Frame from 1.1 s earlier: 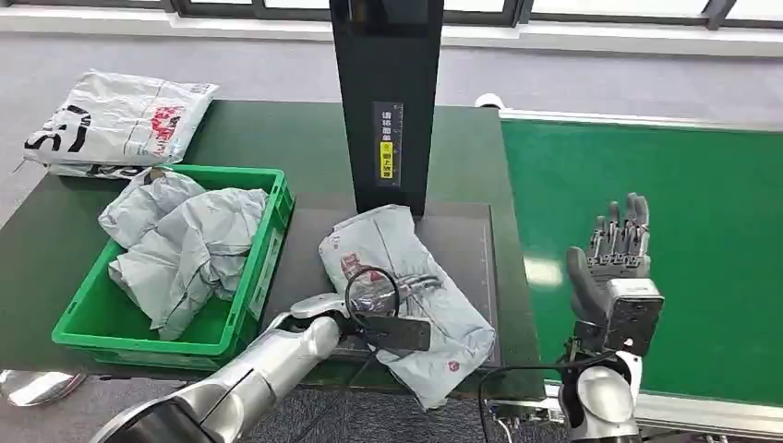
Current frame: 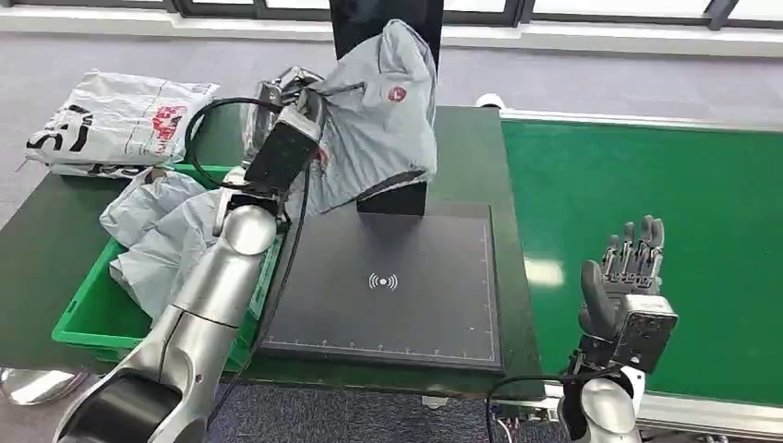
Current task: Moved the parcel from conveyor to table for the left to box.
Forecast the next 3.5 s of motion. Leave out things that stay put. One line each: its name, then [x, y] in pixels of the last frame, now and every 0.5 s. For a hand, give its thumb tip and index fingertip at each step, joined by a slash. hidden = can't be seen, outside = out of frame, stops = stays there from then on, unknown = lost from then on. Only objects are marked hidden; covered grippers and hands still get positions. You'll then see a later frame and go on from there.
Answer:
grey plastic parcel with red print: [350, 127] [196, 149] [223, 234] [220, 224] [218, 223] [213, 225] [208, 226] [206, 228]
left robot hand: [328, 108]/[319, 80] [209, 120]/[192, 105] [259, 196]/[242, 193] [208, 179]/[185, 132] [179, 157]/[138, 91] [239, 166]/[212, 96] [299, 175]/[285, 102] [335, 181]/[329, 105]
right robot hand: [589, 263]/[613, 236] [591, 266]/[617, 242] [579, 269]/[604, 245] [576, 264]/[599, 244] [573, 258]/[597, 239] [546, 248]/[574, 225] [519, 238]/[550, 212] [503, 233]/[536, 204]

